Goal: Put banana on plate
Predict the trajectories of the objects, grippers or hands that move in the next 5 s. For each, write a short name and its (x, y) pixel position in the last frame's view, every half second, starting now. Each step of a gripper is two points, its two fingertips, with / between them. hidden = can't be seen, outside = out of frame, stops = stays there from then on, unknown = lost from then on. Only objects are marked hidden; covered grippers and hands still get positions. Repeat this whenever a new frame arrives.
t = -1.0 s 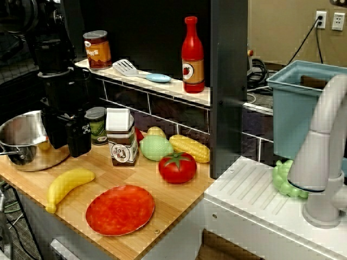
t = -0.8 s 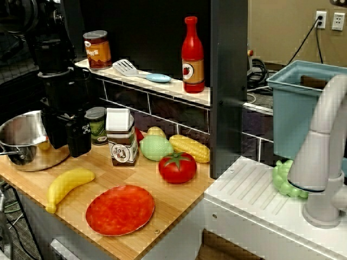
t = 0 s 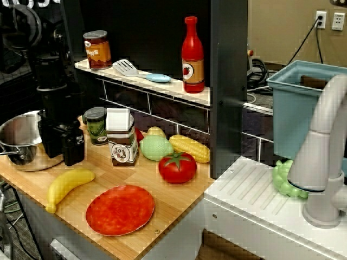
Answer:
yellow banana: (66, 185) (66, 185) (66, 185) (70, 187) (73, 189) (70, 189) (66, 188) (60, 173) (52, 176) (60, 196) (81, 204)
black robot gripper: (54, 156)/(74, 164) (50, 160)/(70, 167) (52, 170)/(72, 177) (58, 174)/(78, 183) (63, 178)/(84, 189) (62, 182)/(80, 193) (57, 182)/(74, 193) (51, 168)/(69, 178) (44, 170)/(60, 181) (53, 189)/(70, 201) (73, 198)/(92, 211)

